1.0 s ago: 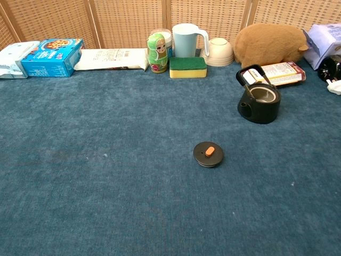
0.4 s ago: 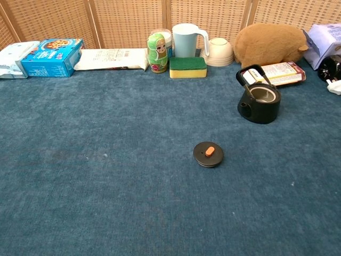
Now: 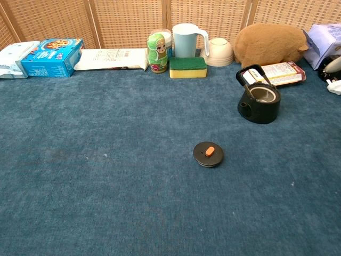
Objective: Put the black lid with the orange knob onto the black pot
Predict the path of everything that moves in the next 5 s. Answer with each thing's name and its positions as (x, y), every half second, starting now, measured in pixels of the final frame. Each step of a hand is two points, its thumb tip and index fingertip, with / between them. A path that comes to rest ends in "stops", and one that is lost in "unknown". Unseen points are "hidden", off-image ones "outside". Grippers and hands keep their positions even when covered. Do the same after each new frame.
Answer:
black lid with orange knob: (208, 154) (208, 154) (208, 154) (208, 154) (208, 154) (208, 154) (208, 154) (207, 150) (215, 120) (248, 51) (264, 52)
silver five-fingered robot hand: (340, 125)/(324, 71) (300, 165)/(257, 115) (260, 175)/(222, 127) (235, 174)/(202, 130) (222, 172)/(195, 135) (217, 169)/(196, 138) (214, 168)/(196, 141) (213, 164)/(196, 139) (221, 134)/(204, 108) (252, 65)/(239, 39) (266, 64)/(256, 41)

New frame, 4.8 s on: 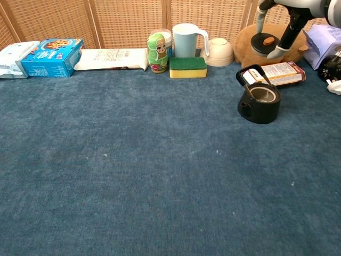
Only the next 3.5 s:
black lid with orange knob: (266, 45) (261, 64) (256, 76) (260, 81) (263, 85) (264, 91) stops
silver five-fingered robot hand: (268, 57)/(258, 33) (263, 75)/(253, 53) (258, 86)/(249, 66) (263, 91)/(254, 71) (266, 95)/(257, 75) (267, 98)/(256, 74) (281, 88)/(265, 58) (299, 75)/(279, 38)

